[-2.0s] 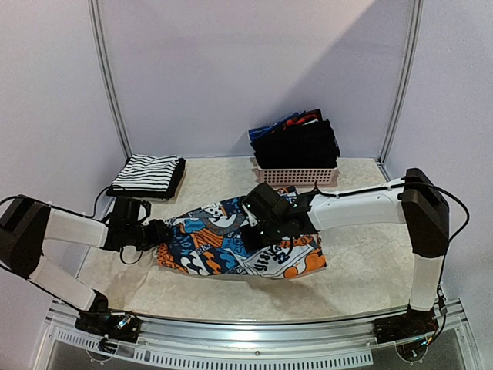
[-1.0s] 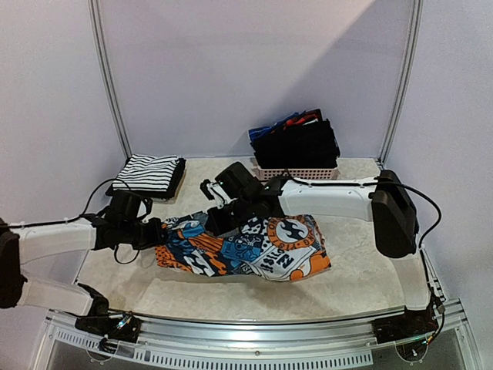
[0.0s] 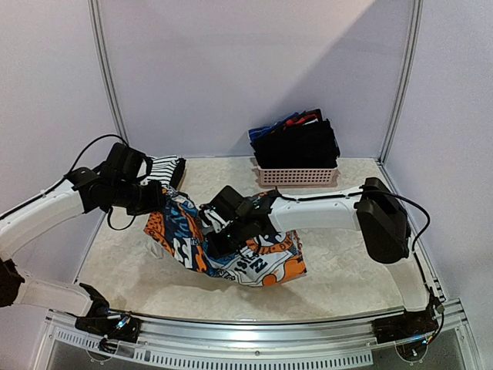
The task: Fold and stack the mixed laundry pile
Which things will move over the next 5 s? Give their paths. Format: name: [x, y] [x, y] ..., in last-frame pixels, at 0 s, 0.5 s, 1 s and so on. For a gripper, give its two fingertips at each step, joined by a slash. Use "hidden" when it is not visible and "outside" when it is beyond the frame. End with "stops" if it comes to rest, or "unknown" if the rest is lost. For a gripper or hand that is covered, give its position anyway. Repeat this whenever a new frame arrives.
colorful patterned shorts: [230, 241] [219, 235] [224, 240] [232, 241] [238, 241] [241, 242] [245, 242] [247, 241] [251, 240] stops
robot's left gripper: [165, 202]/[165, 202] [171, 188]/[171, 188] [188, 192]/[189, 192] [212, 192]/[212, 192] [227, 198]/[227, 198] [240, 195]/[240, 195] [257, 199]/[257, 199] [262, 206]/[265, 206] [267, 206]/[290, 206] [229, 204]/[246, 206] [209, 217]/[230, 221]
robot's right gripper: [208, 254]/[209, 254] [186, 247]/[188, 247] [224, 256]/[227, 255] [261, 238]/[264, 238] [280, 237]/[290, 237] [276, 239]/[280, 239] [275, 239]/[279, 239] [286, 233]/[295, 233] [309, 219]/[322, 218] [279, 214]/[293, 213] [270, 210]/[286, 210]

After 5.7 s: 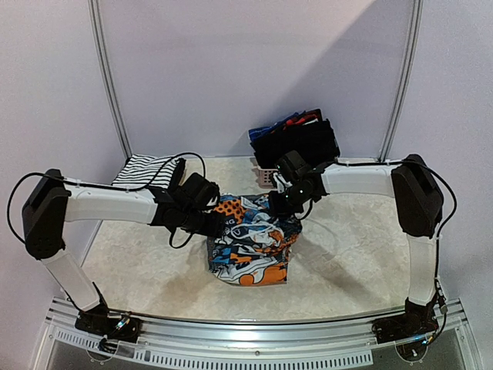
colorful patterned shorts: [252, 240] [262, 240] [264, 240] [266, 240] [267, 240] [267, 240] [267, 242] stops
robot's left gripper: [204, 223]/[224, 227] [205, 221]/[224, 224] [205, 221]/[225, 225] [214, 226]/[233, 229] [247, 224]/[262, 229] [253, 243]/[264, 247] [247, 263]/[261, 271] [222, 227]/[245, 239] [210, 222]/[231, 227] [215, 226]/[232, 227] [223, 227]/[239, 226]
robot's right gripper: [270, 213]/[271, 213] [289, 207]/[290, 207] [301, 227]/[302, 227] [299, 227]/[306, 227] [282, 194]/[297, 193] [272, 215]/[276, 215] [273, 216]/[277, 216] [272, 211]/[279, 211] [286, 200]/[299, 200] [300, 213]/[314, 212] [301, 219]/[317, 218]

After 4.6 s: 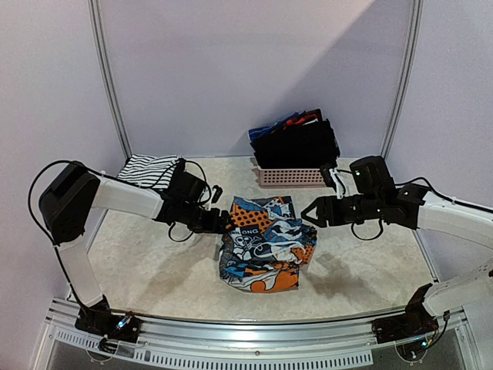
colorful patterned shorts: [265, 244] [265, 244] [266, 244] [253, 241] [228, 226] [206, 205] [191, 184] [174, 166] [162, 162] [157, 165] [153, 166]
robot's left gripper: [217, 227]/[234, 227] [226, 227]/[241, 225] [238, 224]/[242, 224] [235, 221]/[235, 221] [209, 201]/[209, 201] [193, 175]/[193, 175] [182, 150]/[182, 150] [163, 126]/[163, 126] [148, 129]/[148, 129] [137, 142]/[137, 142] [136, 140]/[136, 140]
robot's right gripper: [302, 215]/[316, 214] [300, 220]/[316, 219] [300, 224]/[316, 222] [303, 224]/[319, 222] [307, 224]/[322, 222] [312, 225]/[327, 222] [313, 231]/[328, 227] [312, 233]/[327, 229] [310, 236]/[325, 232] [308, 239]/[322, 235] [305, 245]/[320, 241]

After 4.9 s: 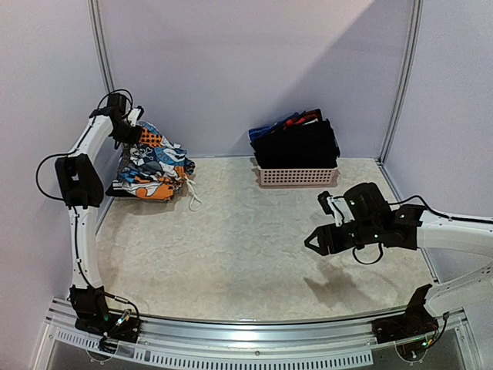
robot's left gripper: [137, 140]/[137, 140] [131, 143]/[135, 144] [116, 141]/[138, 145] [119, 158]/[136, 153] [108, 183]/[119, 176] [114, 181]/[122, 173] [121, 188]/[127, 182] [124, 177]/[124, 177] [116, 170]/[117, 170] [104, 174]/[119, 162] [101, 165]/[125, 154]
robot's right gripper: [305, 244]/[320, 240] [303, 247]/[319, 243] [303, 247]/[318, 243] [303, 246]/[318, 241] [302, 248]/[316, 243] [301, 249]/[316, 244] [300, 250]/[315, 245] [300, 251]/[315, 245] [300, 253]/[315, 247] [300, 254]/[315, 248] [301, 250]/[316, 244]

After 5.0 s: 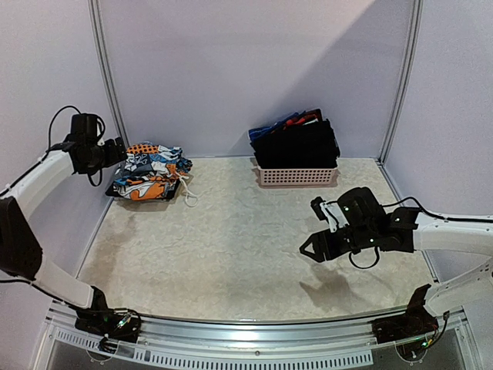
robot's left gripper: [102, 163]/[125, 152] [107, 177]/[134, 168] [117, 205]/[145, 201] [121, 220]/[149, 217] [140, 207]/[160, 201] [156, 190]/[172, 180] [163, 180]/[172, 176] [162, 183]/[177, 181] [162, 176]/[177, 180] [164, 187]/[177, 191] [169, 187]/[169, 187]
robot's right gripper: [300, 251]/[316, 245] [299, 243]/[322, 235] [303, 224]/[330, 218] [302, 191]/[332, 191] [290, 194]/[320, 193] [297, 209]/[326, 207] [301, 217]/[330, 214] [305, 218]/[333, 216] [306, 220]/[334, 217] stops

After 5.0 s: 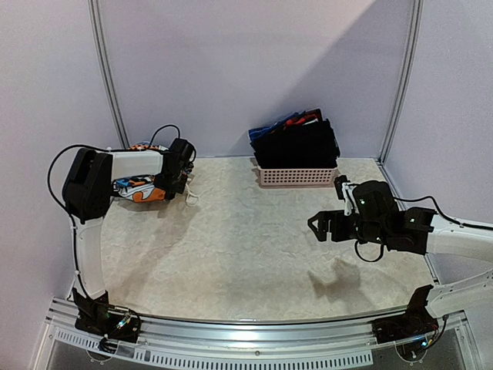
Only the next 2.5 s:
robot's left gripper: [169, 186]/[169, 186] [163, 177]/[171, 179] [143, 169]/[171, 173] [130, 192]/[161, 197] [114, 219]/[145, 221] [113, 230]/[144, 230]
robot's right gripper: [309, 222]/[337, 219] [309, 222]/[336, 219] [308, 223]/[335, 219] [312, 211]/[338, 207] [323, 208]/[348, 206] [320, 207]/[345, 205]

